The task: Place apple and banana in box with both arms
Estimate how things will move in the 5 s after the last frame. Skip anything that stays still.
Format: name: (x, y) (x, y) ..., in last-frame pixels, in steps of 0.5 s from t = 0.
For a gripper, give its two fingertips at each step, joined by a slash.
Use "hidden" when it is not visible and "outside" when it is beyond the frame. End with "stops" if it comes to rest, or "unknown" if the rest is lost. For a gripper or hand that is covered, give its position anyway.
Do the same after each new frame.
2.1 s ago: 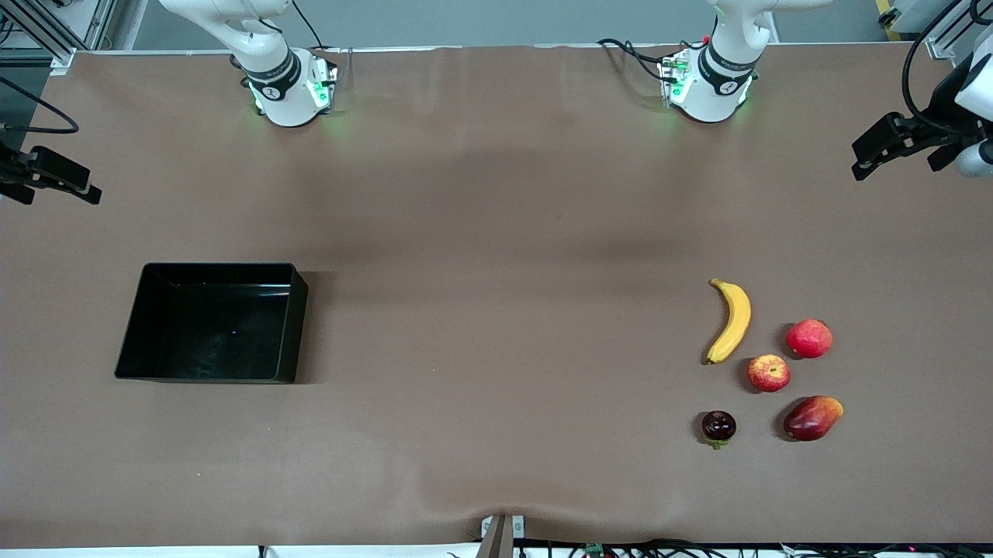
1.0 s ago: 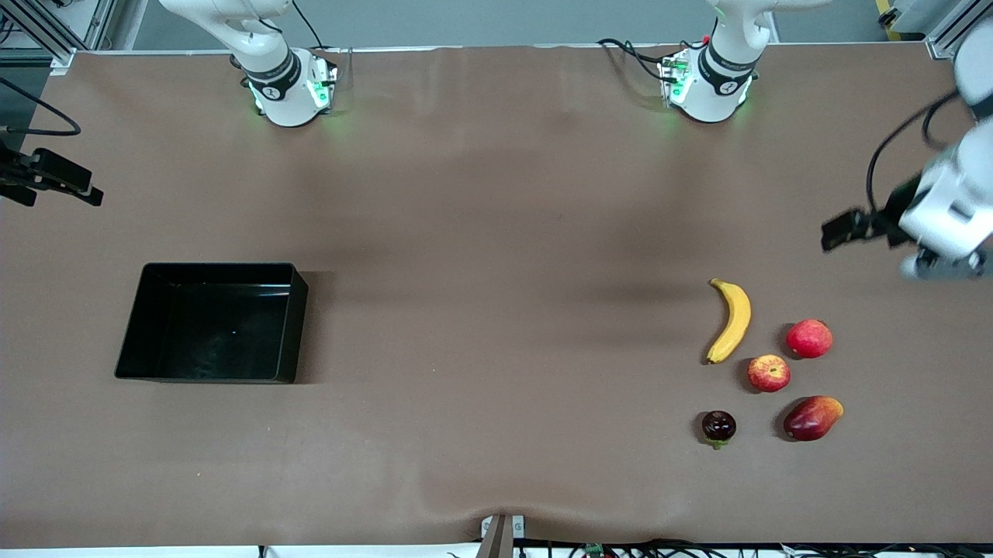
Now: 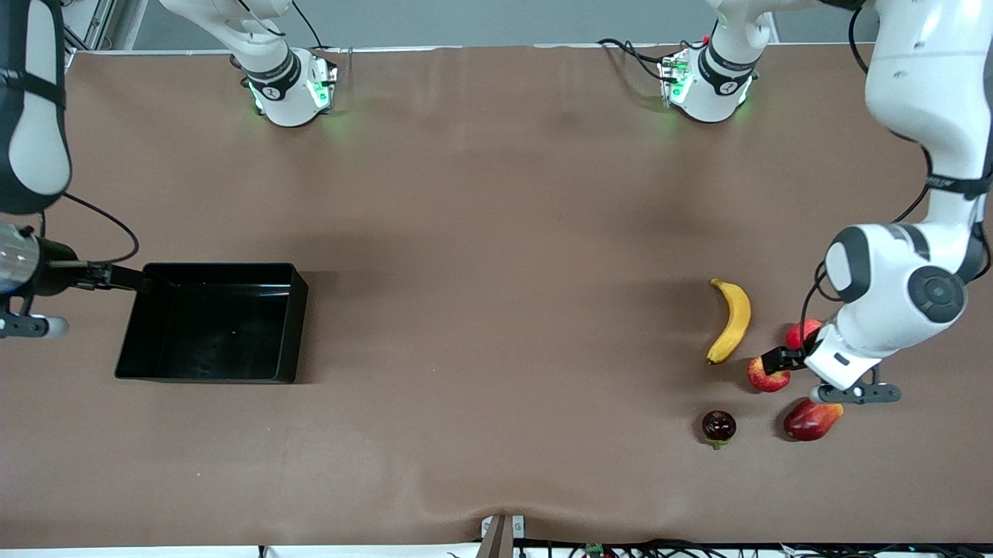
black box: (213, 322) (213, 322) (213, 322) (213, 322) (242, 328) (339, 322) (431, 310) (519, 287) (556, 264) stops
red-yellow apple: (768, 374) (772, 374) (775, 374) (799, 355) (806, 324) (765, 307) (719, 297) (672, 282) (622, 267) (595, 256) hidden
robot's left gripper: (769, 371)/(815, 370) (757, 374)/(800, 373) (755, 372)/(790, 372) (778, 356)/(816, 356) (781, 319)/(822, 316) (740, 307)/(780, 300) (694, 297)/(733, 287) (648, 281)/(686, 268) (604, 272)/(639, 256) (580, 264)/(610, 247) (573, 254)/(601, 237)
robot's right gripper: (95, 284)/(146, 286) (100, 303)/(143, 311) (102, 324)/(142, 325) (134, 332)/(149, 332) (158, 351)/(160, 351) (256, 347)/(259, 347) (351, 323)/(353, 323) (442, 289)/(444, 289) (476, 273)/(483, 273) (424, 275)/(464, 278) (271, 303)/(319, 301)

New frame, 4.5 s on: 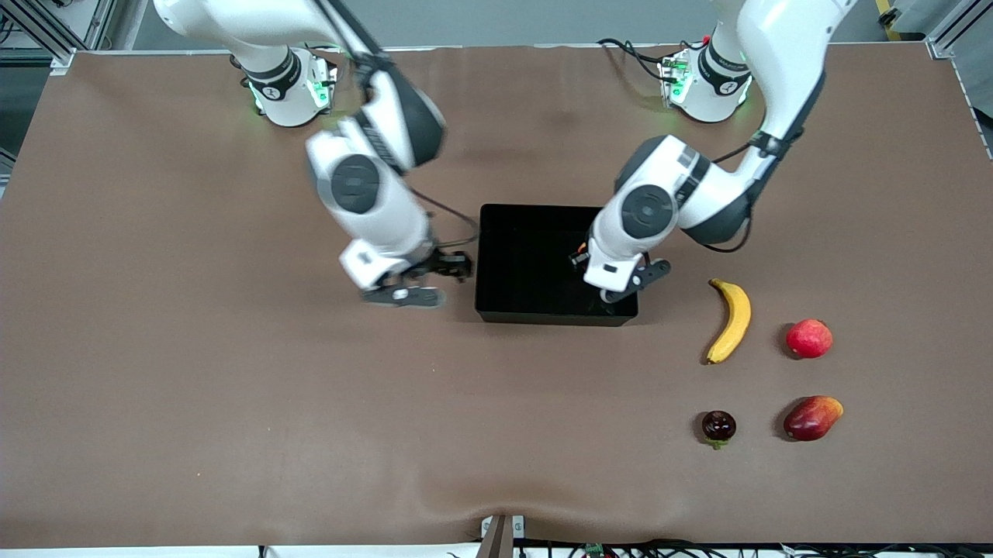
yellow banana: (734, 319) (734, 319) (734, 319) (734, 319) (734, 319) (734, 319) (734, 319) (734, 319) (734, 321) (731, 310) (682, 290)
robot's left gripper: (579, 263)/(609, 247) (573, 254)/(601, 237) (576, 255)/(604, 241) (573, 261)/(603, 245) (574, 277)/(609, 255) (617, 297)/(658, 275) (713, 331)/(759, 328) (717, 331)/(757, 346) (725, 330)/(743, 339) (731, 324)/(748, 333) (691, 300)/(711, 305)
robot's right gripper: (418, 276)/(459, 278) (263, 303)/(312, 300) (124, 253)/(177, 251) (66, 201)/(125, 201) (56, 181)/(117, 181) (43, 182)/(105, 183) (33, 182)/(93, 185) stops

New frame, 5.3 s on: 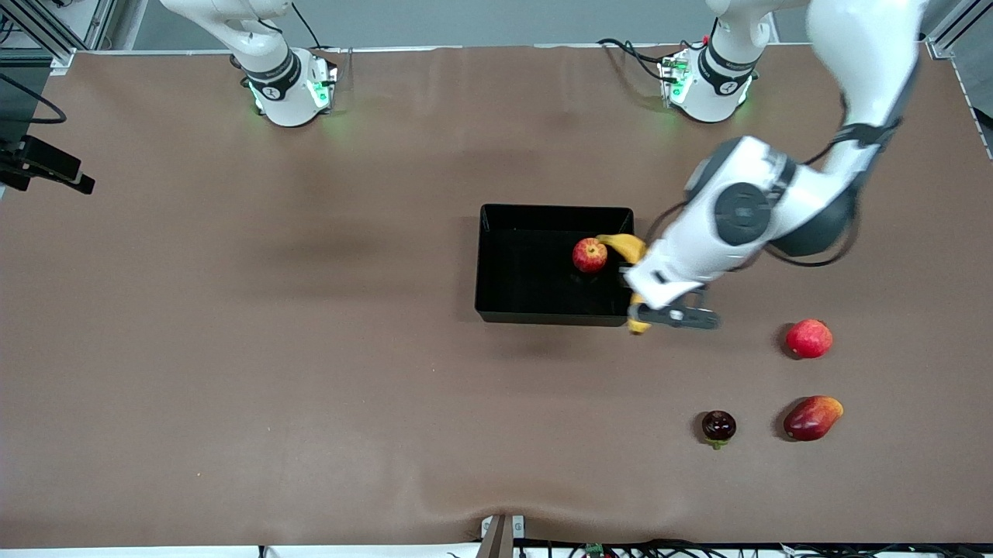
yellow banana: (636, 281) (599, 279) (561, 277) (524, 274) stops
robot's left gripper: (631, 288)/(651, 290) (551, 272)/(570, 273) (534, 284)/(552, 283) (524, 276)/(541, 274) (522, 274)/(539, 271) (522, 272)/(541, 269) (517, 286)/(559, 279) (619, 304)/(670, 287) (756, 294)/(813, 278) (835, 238)/(901, 223) (839, 211)/(908, 200)

